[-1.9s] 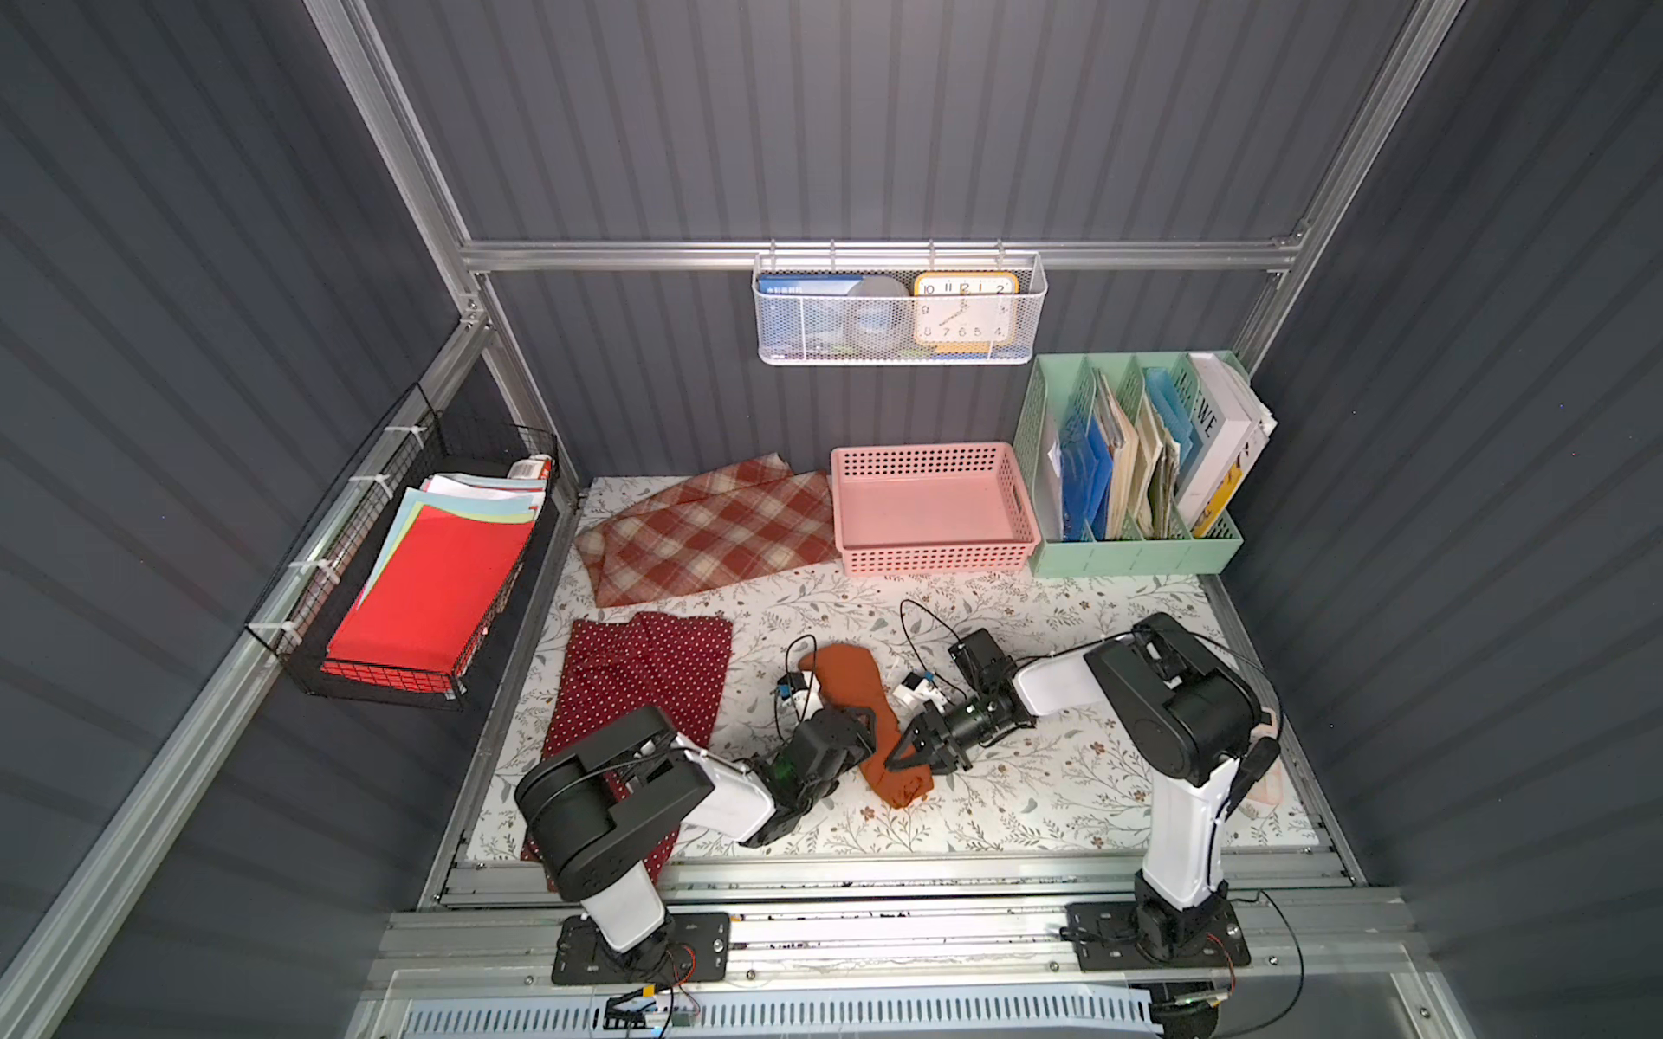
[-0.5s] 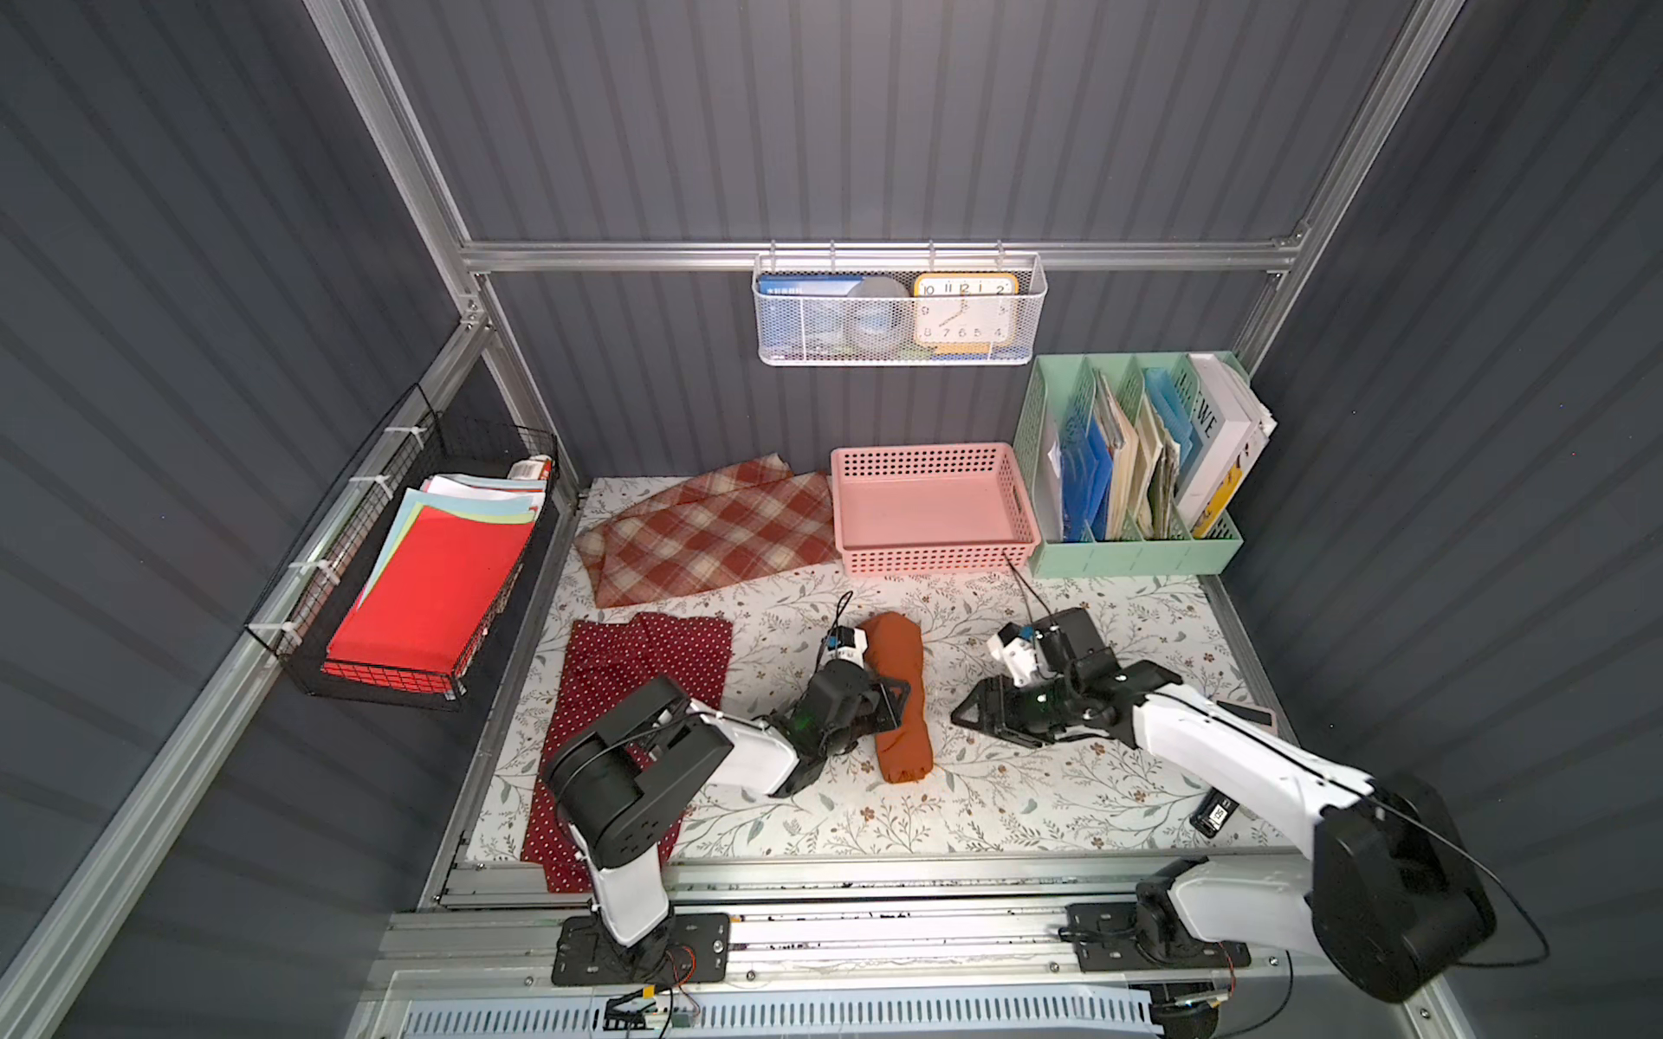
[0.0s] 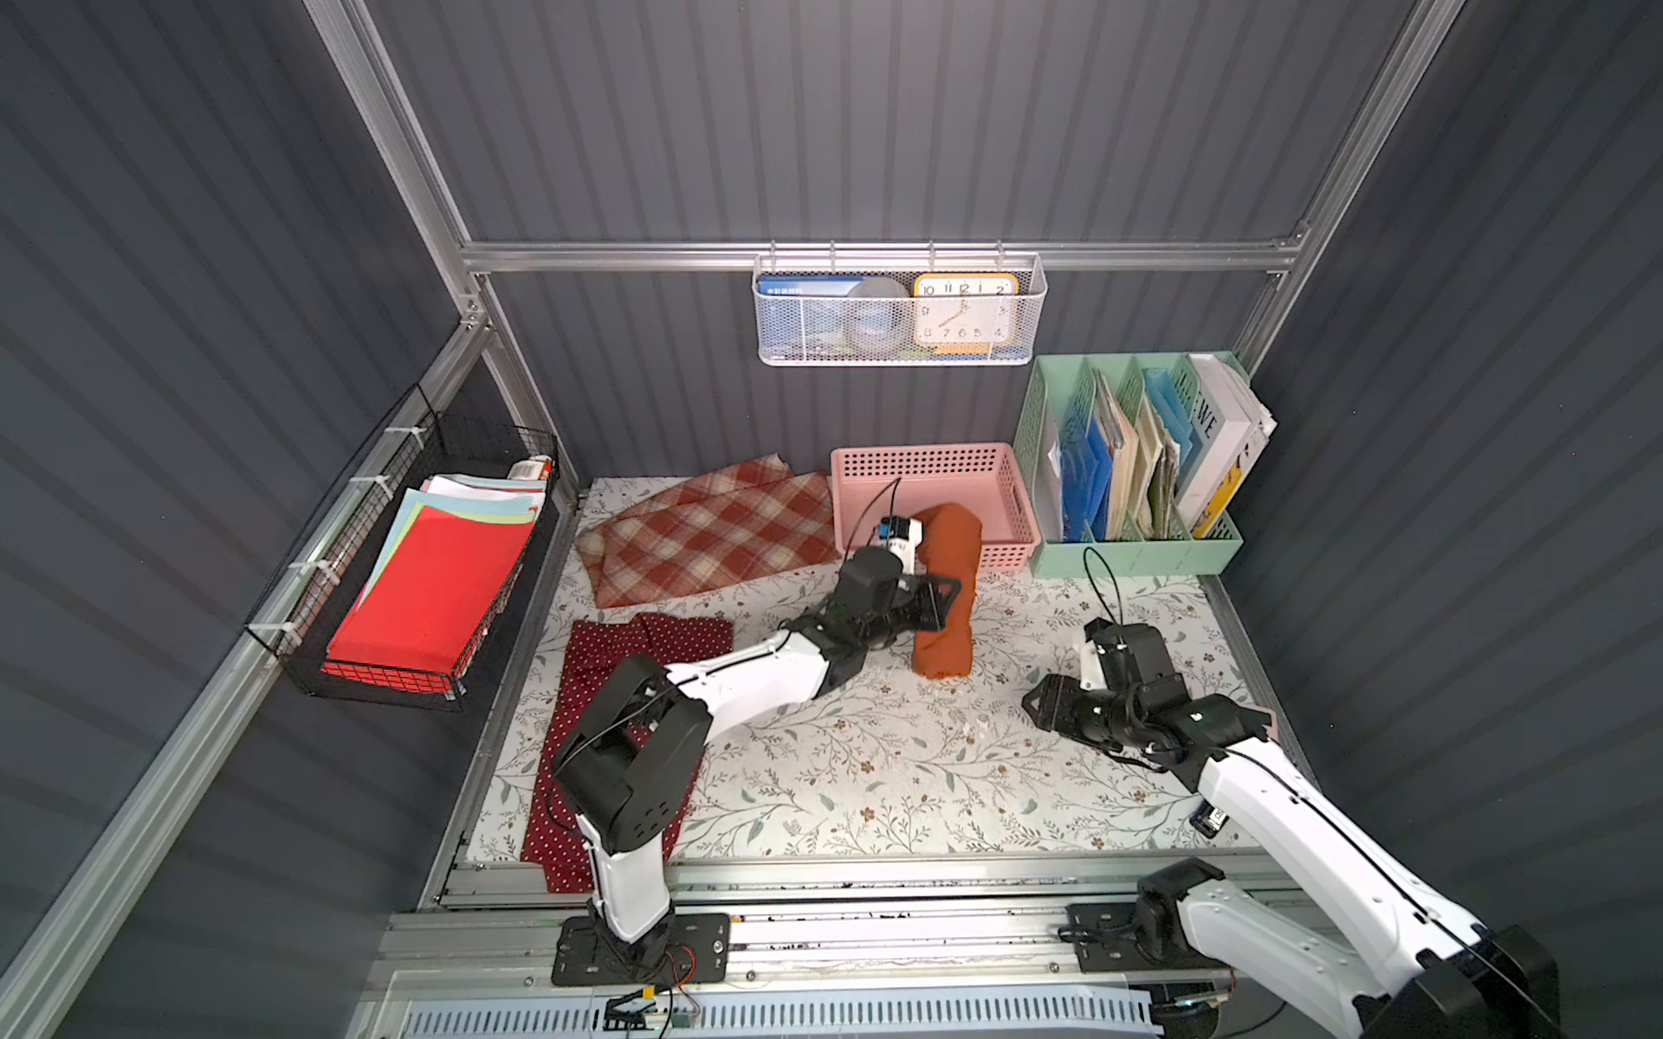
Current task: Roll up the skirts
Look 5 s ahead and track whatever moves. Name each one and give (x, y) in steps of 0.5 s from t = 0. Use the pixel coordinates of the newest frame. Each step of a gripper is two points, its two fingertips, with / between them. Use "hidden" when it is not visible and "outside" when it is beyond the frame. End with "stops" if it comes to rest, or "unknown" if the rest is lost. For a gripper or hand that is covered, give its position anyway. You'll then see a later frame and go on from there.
rolled orange skirt: (946, 590) (951, 486) (909, 465) (876, 478) (874, 488) (869, 496) (870, 504) stops
robot's left gripper: (952, 589)/(955, 589) (959, 484)/(962, 484) (916, 465)/(919, 465) (885, 475)/(887, 475) (882, 480)/(884, 479) (881, 496)/(884, 496) (868, 507)/(894, 508) (870, 522)/(913, 525) (861, 485)/(915, 489) (752, 586)/(752, 586) (693, 702)/(707, 684)
robot's right gripper: (1022, 701)/(1053, 710) (1020, 699)/(1050, 709) (1002, 701)/(1030, 709) (995, 702)/(1022, 711) (991, 698)/(1017, 706) (987, 693)/(1012, 701) (986, 693)/(1011, 701) (988, 691)/(1012, 698) (991, 688)/(1016, 695) (970, 705)/(995, 707) (965, 708)/(990, 708)

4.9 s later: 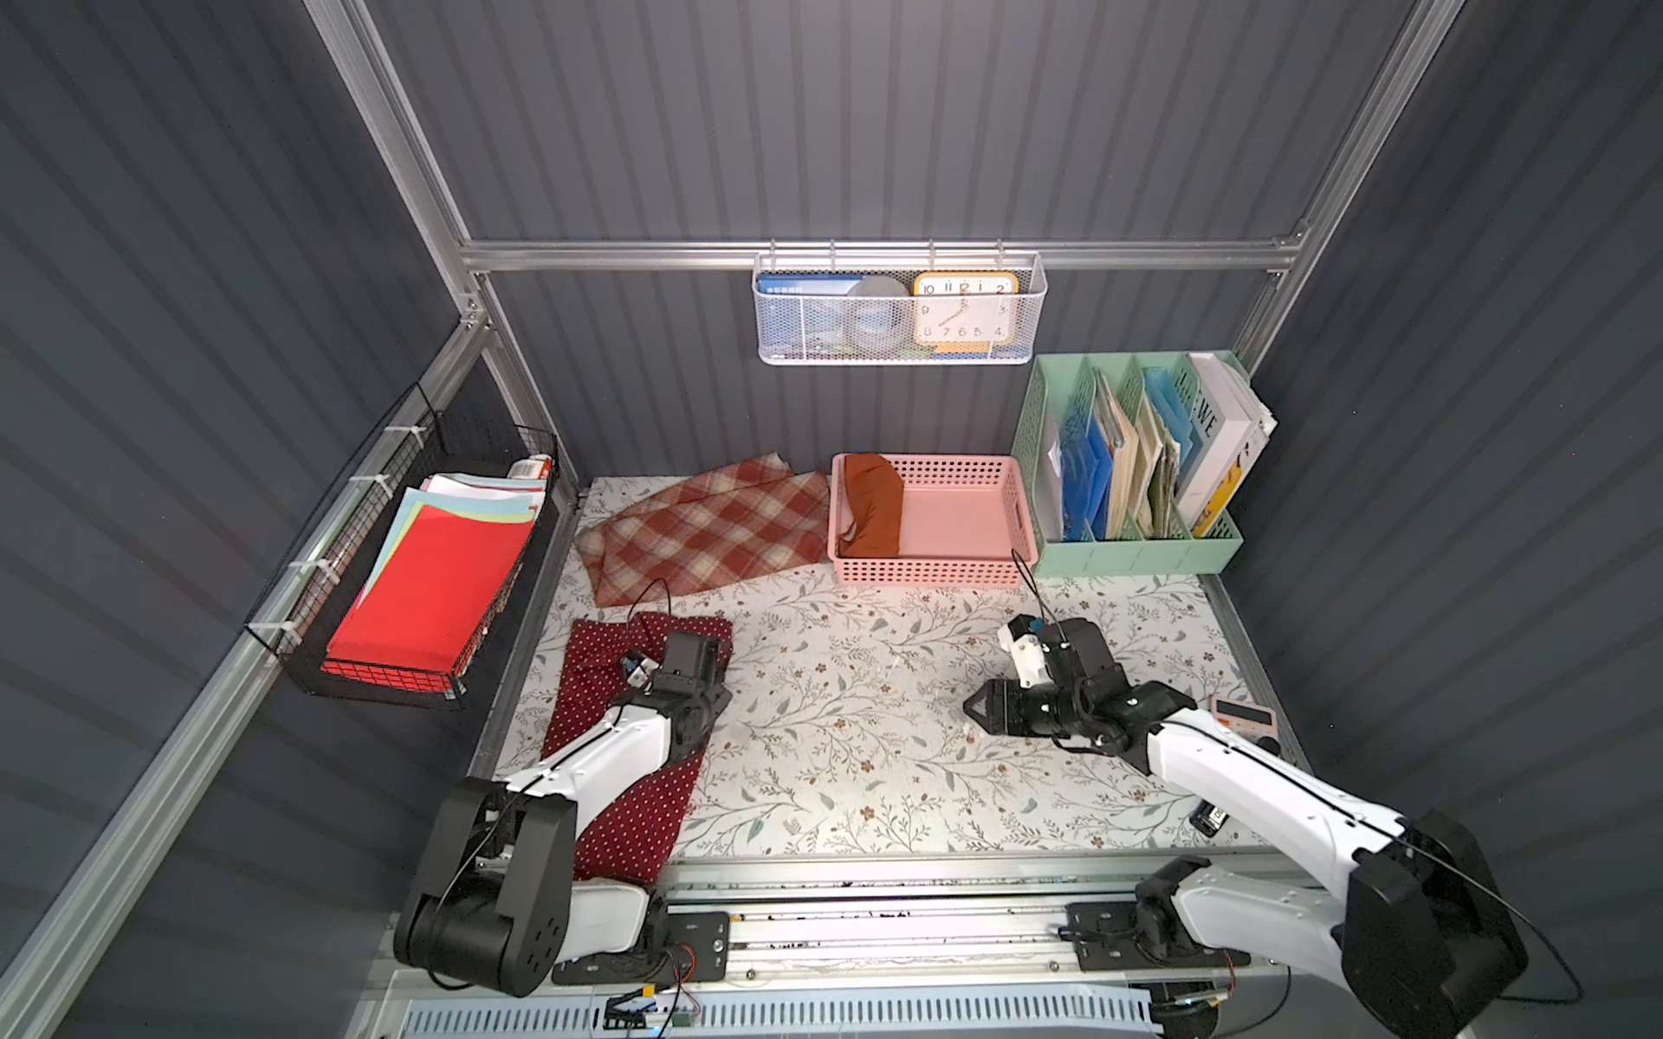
red polka-dot skirt: (621, 740) (659, 727) (750, 722) (925, 740) stops
robot's left gripper: (696, 711)/(706, 699) (693, 677)/(705, 658) (820, 677)/(829, 667) (990, 780)/(1007, 774) (821, 684)/(862, 665) (774, 708)/(802, 697) (773, 706)/(798, 695) (803, 701)/(803, 701) (814, 673)/(814, 673) (847, 784)/(847, 784) (813, 793)/(863, 786)
robot's right gripper: (964, 708)/(989, 708) (966, 713)/(991, 713) (975, 699)/(1002, 699) (1008, 674)/(1038, 676) (992, 684)/(1023, 687) (984, 715)/(1016, 716) (981, 719)/(1009, 719) (991, 706)/(992, 706) (1008, 686)/(1009, 686) (1026, 777)/(1028, 777) (1022, 798)/(1043, 804)

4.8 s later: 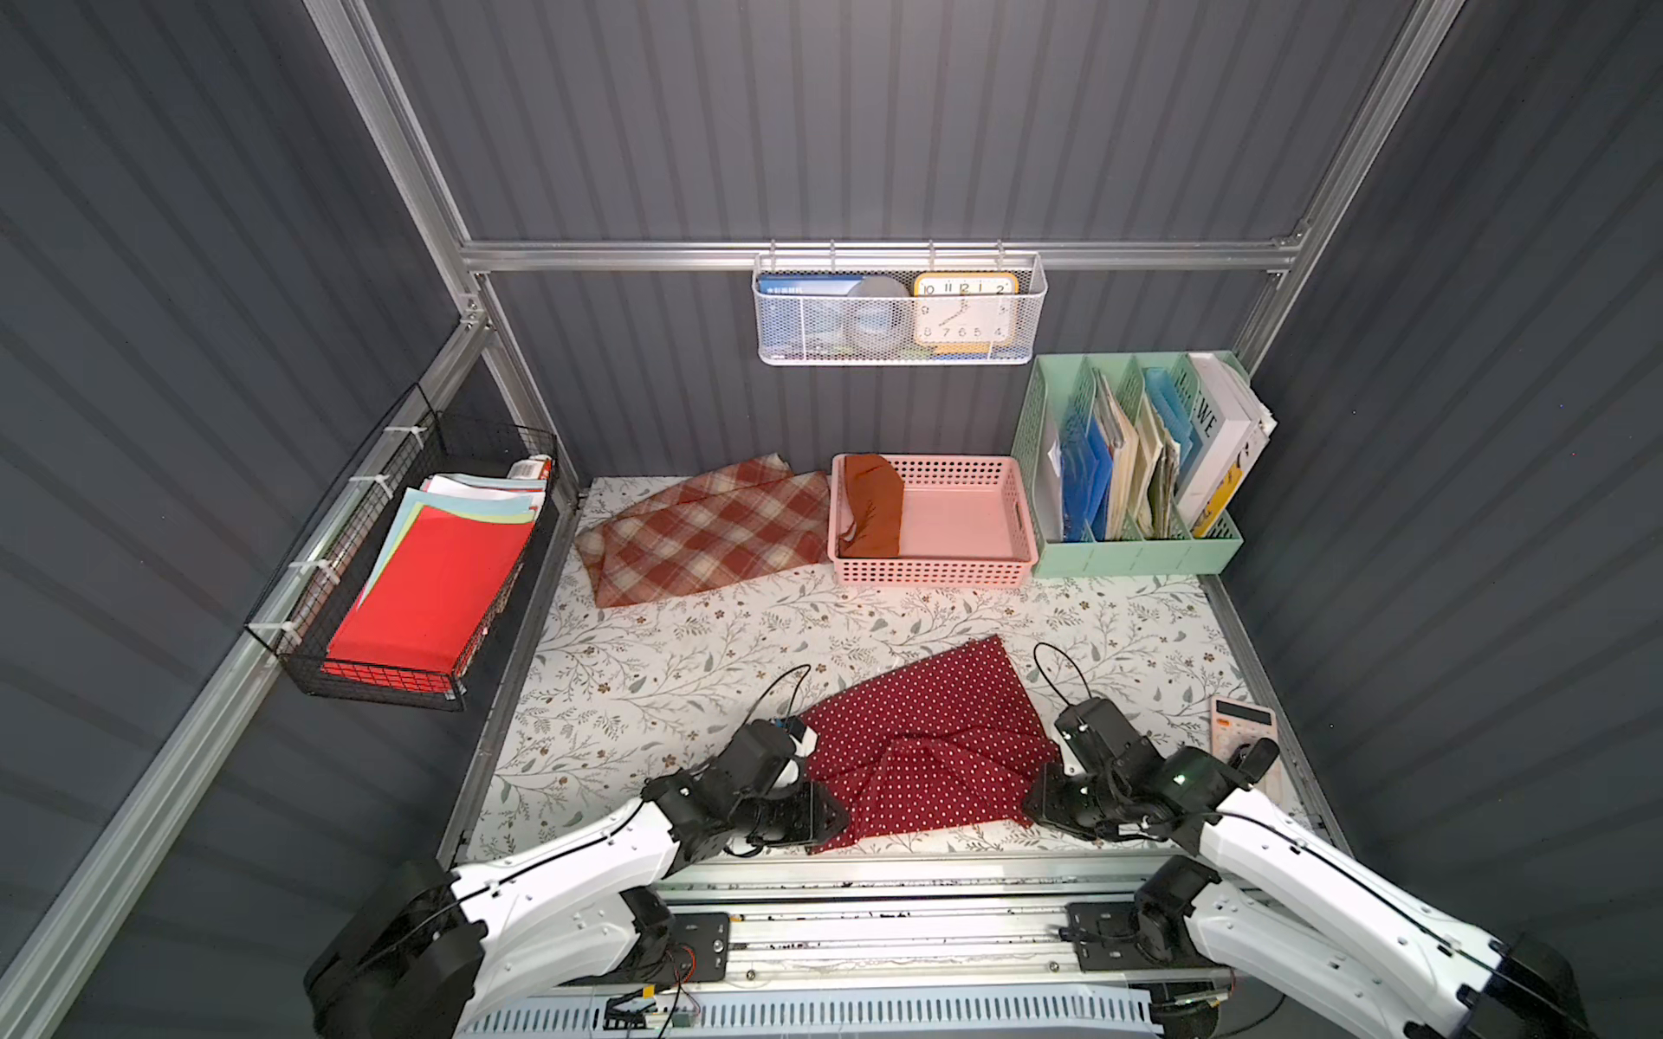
red polka-dot skirt: (925, 745) (925, 749) (925, 753) (922, 743) (917, 688) (917, 686) (917, 686) (917, 685) (917, 683) (920, 688) (917, 712)
robot's left gripper: (836, 818)/(845, 817) (780, 737)/(830, 725) (746, 755)/(786, 738) (781, 720)/(781, 720) (783, 655)/(786, 654) (751, 652)/(779, 639) (784, 721)/(817, 708) (799, 737)/(820, 729) (810, 721)/(810, 721) (795, 715)/(795, 715) (781, 771)/(781, 771)
robot's right gripper: (1022, 806)/(1036, 810) (1025, 765)/(1050, 770) (970, 680)/(1004, 679) (987, 675)/(988, 675) (990, 639)/(995, 640) (995, 665)/(1023, 667) (997, 765)/(1027, 763) (976, 784)/(1005, 780) (979, 773)/(980, 773) (1015, 804)/(1017, 804) (1040, 834)/(1041, 834)

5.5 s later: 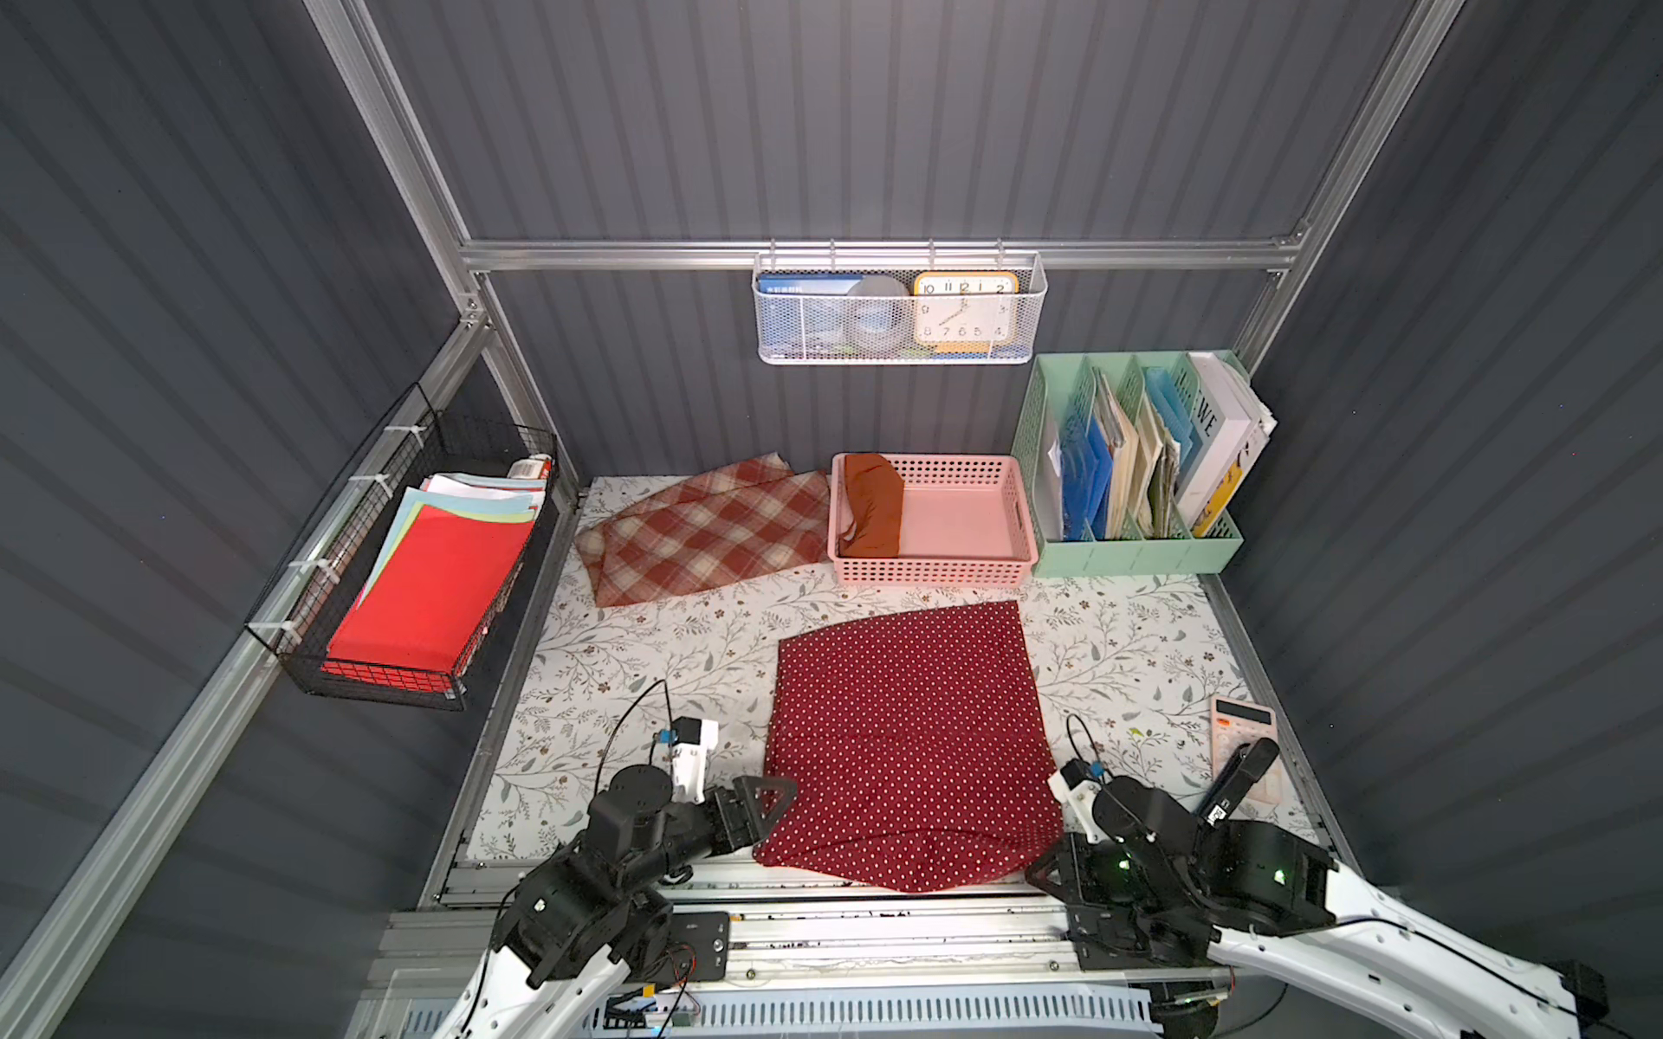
red polka-dot skirt: (912, 748) (912, 755) (914, 759) (915, 764) (915, 764) (915, 764) (915, 762) (919, 752) (917, 709) (913, 702) (912, 730)
robot's left gripper: (762, 795)/(791, 785) (790, 689)/(815, 676) (756, 659)/(778, 645) (773, 634)/(790, 624) (789, 629)/(793, 626) (777, 636)/(804, 623) (790, 640)/(797, 637) (804, 627)/(804, 627) (813, 576)/(813, 576) (804, 594)/(804, 594) (782, 627)/(782, 627)
robot's right gripper: (1027, 875)/(1032, 875) (1014, 842)/(1034, 843) (1009, 661)/(1049, 666) (993, 618)/(1021, 625) (999, 616)/(1023, 620) (1002, 615)/(1016, 617) (1007, 616)/(1009, 616) (1015, 616)/(1017, 616) (1017, 554)/(1018, 554) (1028, 579)/(1030, 579) (1045, 708)/(1047, 709)

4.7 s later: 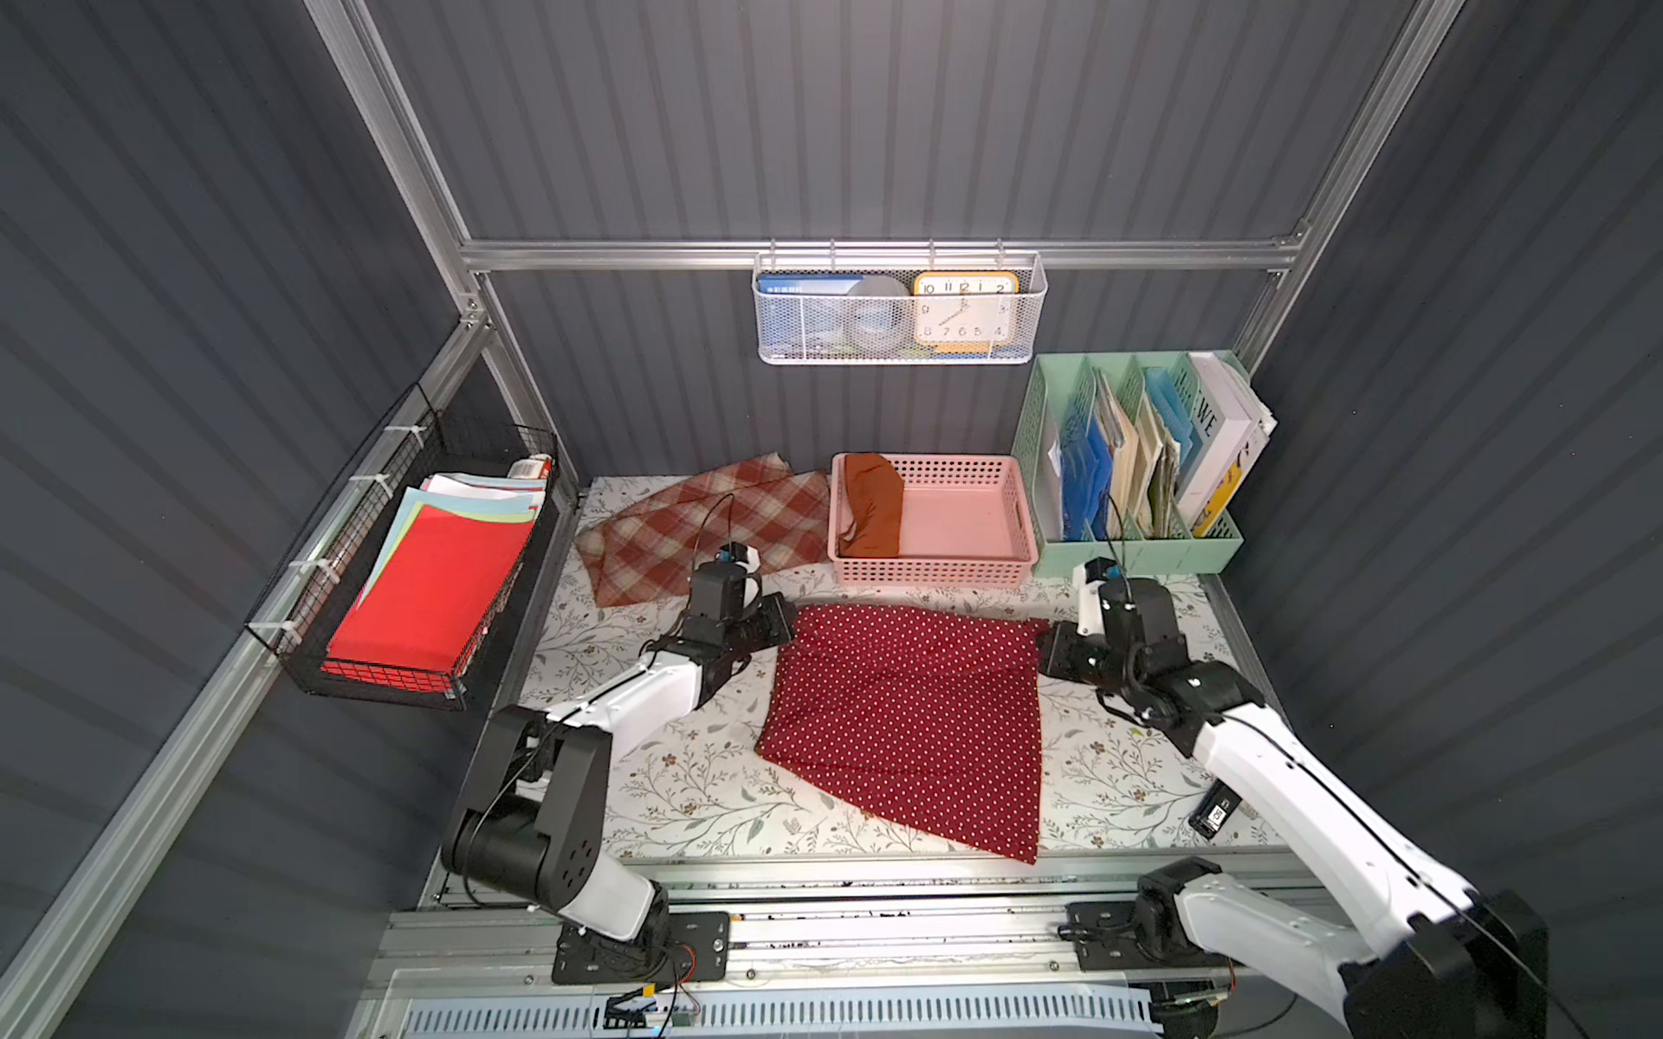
red polka-dot skirt: (912, 714) (912, 740) stops
robot's left gripper: (794, 609)/(794, 609) (777, 664)/(777, 664) (771, 701)/(772, 701) (745, 729)/(777, 717) (769, 656)/(769, 656) (800, 644)/(819, 637) (782, 663)/(810, 652) (808, 666)/(808, 666) (809, 638)/(809, 638) (783, 655)/(815, 642) (756, 655)/(795, 641)
robot's right gripper: (1037, 635)/(1039, 635) (1043, 749)/(1045, 749) (1037, 803)/(1039, 804) (1025, 847)/(1043, 852) (1026, 862)/(1036, 863) (1011, 743)/(1049, 747) (1012, 741)/(1046, 748) (1027, 739)/(1027, 740) (1016, 679)/(1025, 681) (1015, 744)/(1047, 753) (1028, 835)/(1064, 843)

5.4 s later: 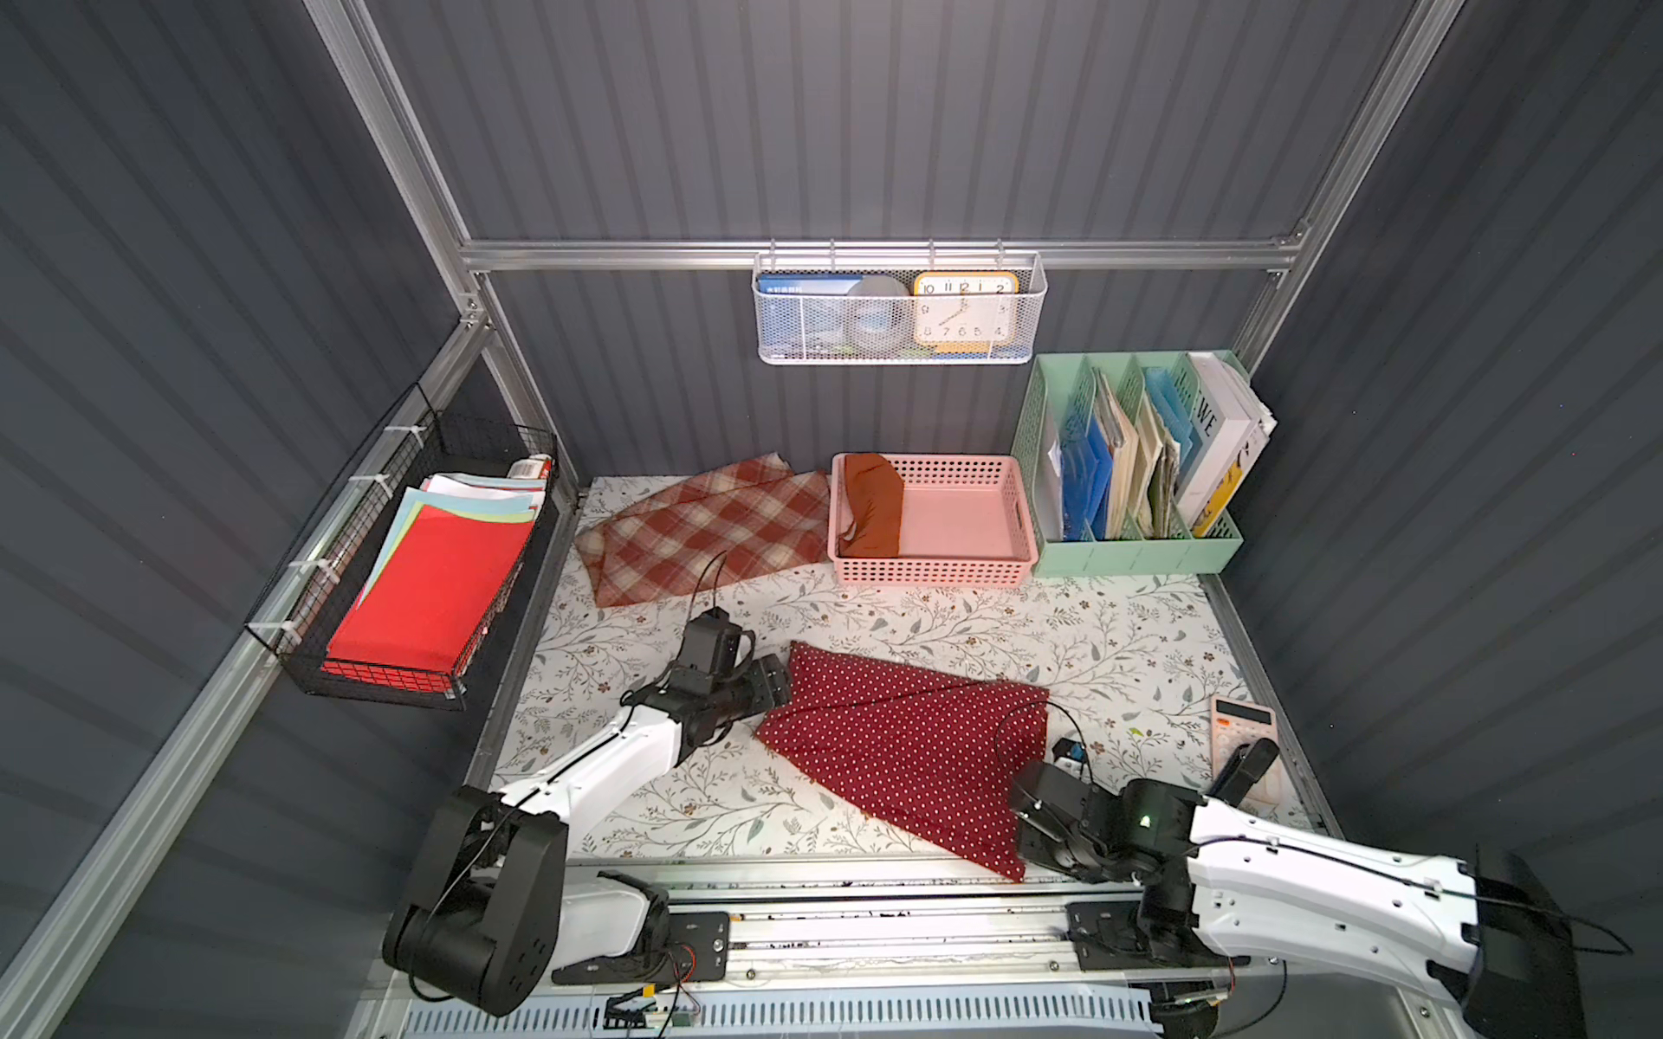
red polka-dot skirt: (920, 751) (920, 751) (917, 752) (914, 753) (915, 750) (928, 732) (934, 725) (935, 721) (935, 714) (954, 704) (957, 704)
robot's left gripper: (749, 690)/(789, 676) (752, 688)/(790, 674) (764, 655)/(800, 642) (862, 659)/(862, 659) (816, 651)/(816, 651) (799, 690)/(799, 690) (846, 734)/(846, 734) (788, 709)/(825, 703) (802, 725)/(826, 719) (861, 770)/(886, 763) (872, 779)/(895, 776)
robot's right gripper: (1017, 838)/(1036, 843) (1015, 850)/(1015, 851) (1035, 887)/(1054, 891) (1013, 753)/(1014, 753) (998, 729)/(998, 729) (976, 663)/(977, 663) (982, 634)/(987, 635) (1029, 738)/(1036, 739) (1035, 714)/(1041, 717) (1039, 659)/(1045, 661) (1038, 661)/(1046, 663)

